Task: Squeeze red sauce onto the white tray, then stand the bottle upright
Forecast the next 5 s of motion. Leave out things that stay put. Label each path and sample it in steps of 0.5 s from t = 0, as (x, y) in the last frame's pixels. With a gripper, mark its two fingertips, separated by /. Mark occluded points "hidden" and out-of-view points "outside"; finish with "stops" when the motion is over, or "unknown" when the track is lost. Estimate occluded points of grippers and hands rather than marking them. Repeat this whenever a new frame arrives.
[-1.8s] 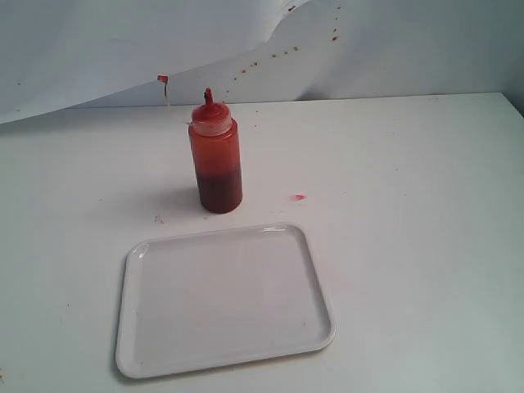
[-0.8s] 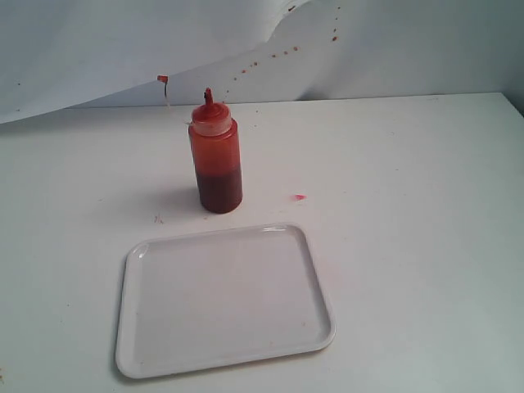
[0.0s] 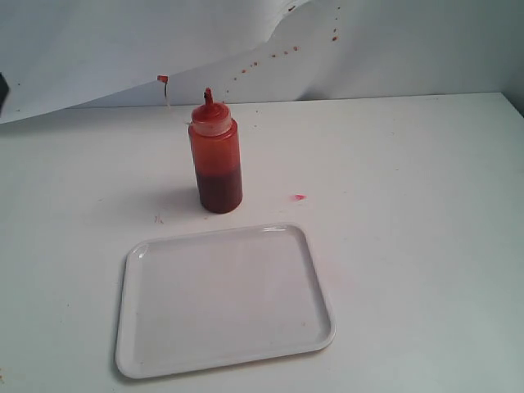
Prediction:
red sauce squeeze bottle: (216, 159) (216, 159) (216, 159) (216, 159) (217, 157) (218, 154) (215, 150) (204, 140) (165, 106) (117, 77) (73, 83)
robot's left gripper: outside (106, 182)/(148, 196) (192, 164)/(225, 190) (205, 153)/(240, 181) (216, 149)/(249, 177) (218, 160)/(253, 184) (216, 159)/(251, 182) (222, 162)/(247, 178) (199, 127)/(225, 150) (115, 88)/(151, 126) (29, 70)/(69, 128)

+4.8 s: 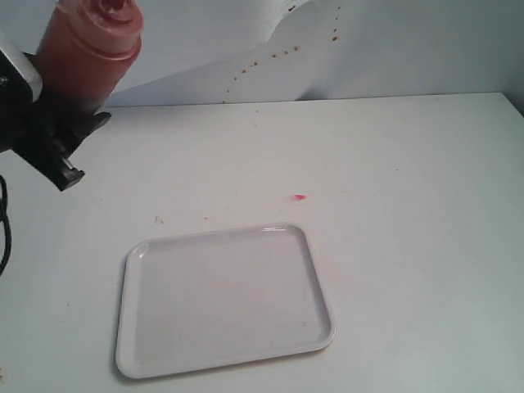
red sauce squeeze bottle: (80, 66) (62, 110) (95, 150) (126, 191) (141, 203) (138, 202) (139, 202) (142, 203) (152, 208) (155, 203) (156, 202)
robot's left gripper: (61, 65)/(103, 115) (0, 71)/(24, 137) (45, 67)/(38, 131) (95, 108)/(63, 155) (121, 123)/(79, 162) (118, 122)/(75, 161) (118, 122)/(75, 161) (122, 124)/(81, 164) (135, 124)/(94, 164) stops
robot's right gripper: outside outside outside outside outside outside (369, 183)/(369, 183) (283, 173)/(290, 153) (229, 183)/(254, 153) (183, 214)/(213, 170) (145, 234)/(183, 181)

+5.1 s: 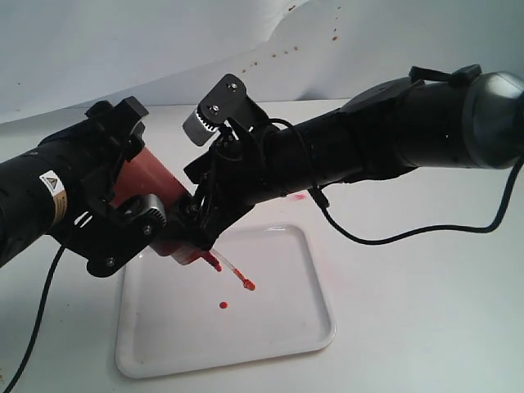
red sauce squeeze bottle: (156, 202) (156, 202) (156, 202) (156, 202) (156, 202) (156, 201) (156, 200) (156, 200) (156, 199) (154, 193) (153, 192)
robot's right gripper: (147, 231)/(185, 179) (143, 230)/(184, 182) (147, 227)/(176, 192) (149, 231)/(176, 194) (145, 242)/(185, 186) (145, 228)/(179, 186) (149, 223)/(177, 188) (148, 224)/(178, 187) (145, 230)/(189, 176) (149, 216)/(178, 180) (149, 216)/(178, 180)

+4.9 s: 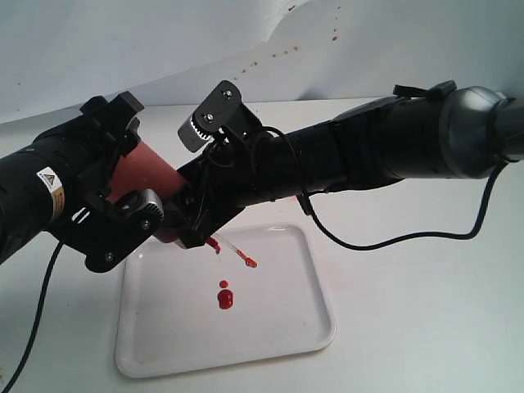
red sauce squeeze bottle: (153, 192) (153, 192) (145, 183) (145, 181) (156, 174) (174, 161) (191, 160) (207, 167) (219, 162) (215, 142) (231, 141)
robot's left gripper: (132, 117)/(92, 157) (132, 117)/(92, 157) (115, 108)/(75, 149) (114, 107)/(75, 150) (109, 106)/(74, 152) (102, 106)/(86, 162) (138, 118)/(133, 176) (134, 112)/(137, 169) (142, 132)/(152, 186) (153, 144)/(176, 191) (197, 162)/(217, 198)
robot's right gripper: (149, 216)/(178, 180) (150, 216)/(178, 179) (147, 218)/(192, 168) (161, 213)/(204, 159) (200, 226)/(226, 186) (252, 187)/(253, 185) (303, 166)/(304, 166) (309, 160)/(310, 159) (296, 141)/(297, 141) (268, 101)/(269, 101) (255, 100)/(256, 99)

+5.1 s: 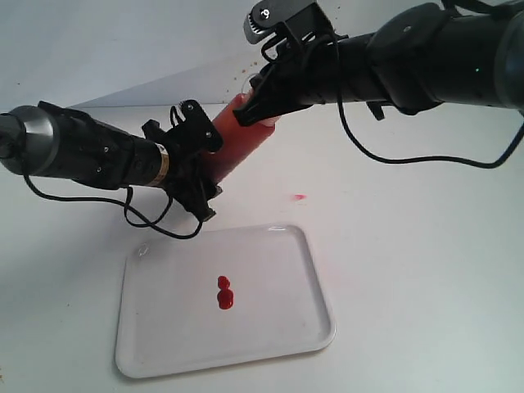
red sauce squeeze bottle: (236, 142) (245, 154) (244, 156) (246, 152) (249, 148) (255, 147) (263, 150) (262, 152) (253, 152) (242, 151) (240, 160)
robot's left gripper: (202, 158)/(223, 192) (212, 175)/(232, 207) (209, 168)/(229, 204) (219, 166)/(242, 205) (229, 162)/(254, 199) (228, 151)/(254, 187) (229, 154)/(256, 187) (181, 138)/(216, 162) (183, 160)/(218, 172) (176, 145)/(212, 154) (185, 145)/(221, 153)
robot's right gripper: (251, 88)/(252, 88) (245, 103)/(246, 102) (243, 107)/(243, 107) (236, 109)/(236, 108) (239, 103)/(240, 102) (248, 96)/(249, 96) (270, 88)/(271, 88) (266, 93)/(267, 92) (236, 100)/(237, 99) (230, 103)/(231, 103) (228, 101)/(229, 101)

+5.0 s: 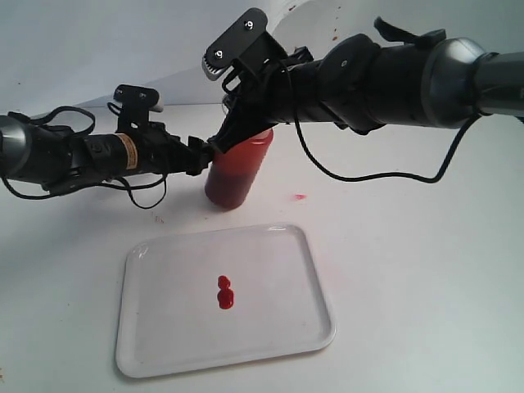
red sauce squeeze bottle: (240, 160) (248, 166) (248, 168) (245, 170) stops
robot's left gripper: (185, 145)/(221, 153) (196, 147)/(232, 156) (176, 150)/(213, 162) (177, 150)/(213, 165) (175, 155)/(210, 172) (163, 152)/(199, 171) (113, 128)/(159, 141) (102, 128)/(150, 138) (70, 149)/(102, 156) (64, 173)/(64, 173) (1, 126)/(1, 126)
robot's right gripper: (228, 101)/(229, 101) (219, 109)/(238, 90) (208, 118)/(240, 88) (185, 133)/(218, 101) (170, 159)/(212, 121) (171, 152)/(216, 109) (172, 103)/(213, 76) (302, 98)/(304, 98) (402, 134)/(402, 134) (483, 185)/(483, 185) outside

